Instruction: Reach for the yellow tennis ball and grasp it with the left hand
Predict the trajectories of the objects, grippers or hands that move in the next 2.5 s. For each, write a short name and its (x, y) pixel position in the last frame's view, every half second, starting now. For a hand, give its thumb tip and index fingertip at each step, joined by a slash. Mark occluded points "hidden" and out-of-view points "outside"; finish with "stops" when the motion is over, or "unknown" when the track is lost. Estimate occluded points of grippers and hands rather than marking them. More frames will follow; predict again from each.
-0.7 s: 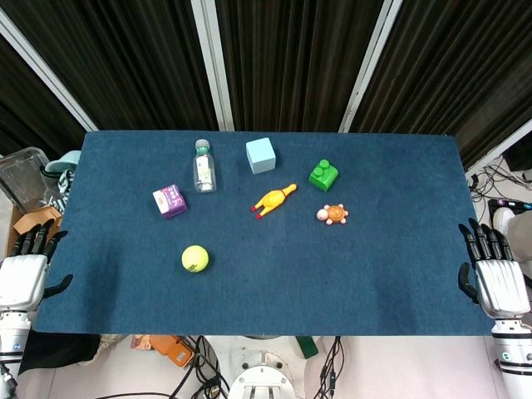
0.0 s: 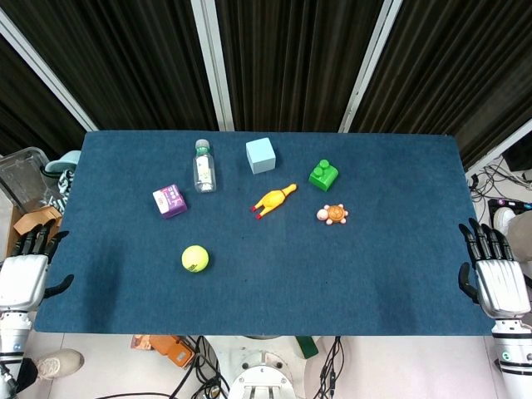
left robot hand: (73, 276)/(68, 232) (122, 286)/(123, 240) (163, 287)/(169, 241) (182, 282)/(190, 238) (193, 278)/(200, 242) (200, 277)/(206, 253)

